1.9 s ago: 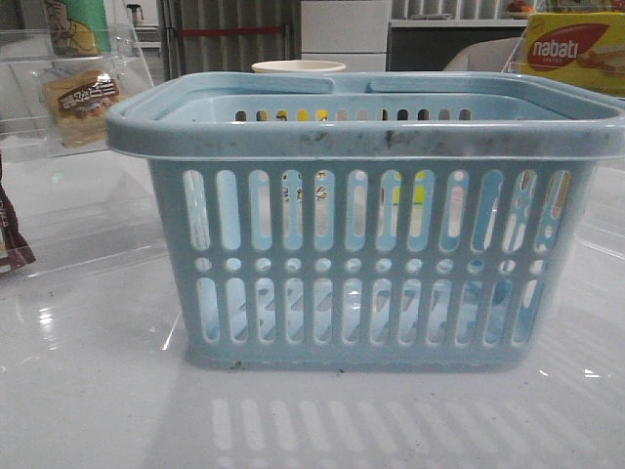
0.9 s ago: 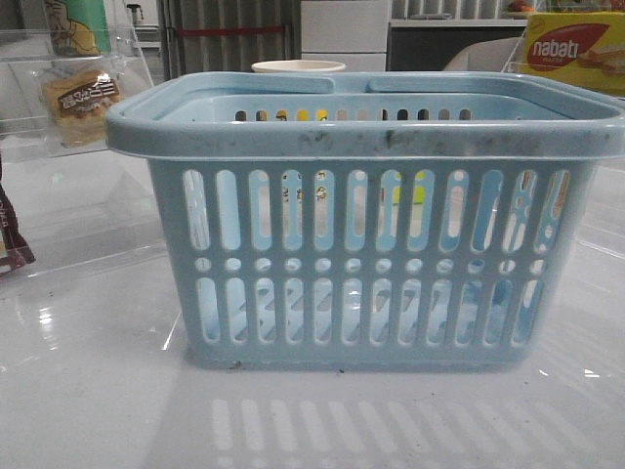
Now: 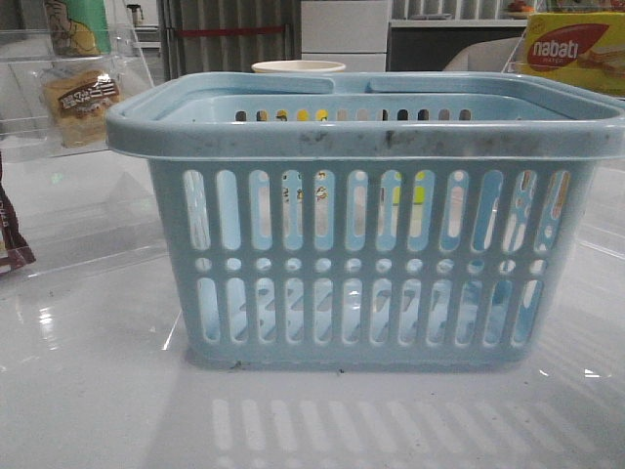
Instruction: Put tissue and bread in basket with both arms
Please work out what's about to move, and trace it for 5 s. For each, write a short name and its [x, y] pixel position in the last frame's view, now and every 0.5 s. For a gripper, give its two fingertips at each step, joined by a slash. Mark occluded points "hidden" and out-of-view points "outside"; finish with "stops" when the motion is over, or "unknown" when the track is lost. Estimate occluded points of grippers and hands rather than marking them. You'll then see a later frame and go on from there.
black tissue pack: hidden hidden hidden hidden hidden hidden hidden hidden [460, 12] [438, 129] [434, 216]

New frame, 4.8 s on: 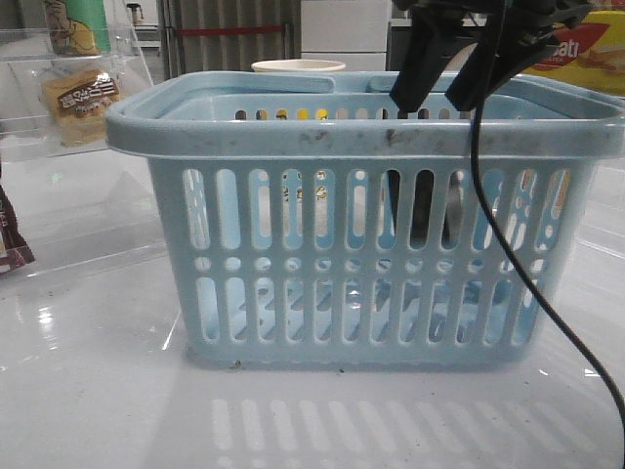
black tissue pack: [425, 201] [445, 232] [465, 262] [474, 275] stops
bread in clear wrapper: [83, 104] [83, 104] [83, 104] [83, 104] [83, 104] [83, 102] [86, 95] [88, 89] [98, 60] [172, 16] [289, 103]
left gripper: outside outside outside outside outside [35, 110]/[100, 94] [44, 103]/[91, 90] [54, 95]/[81, 86] [61, 90]/[75, 83] outside outside

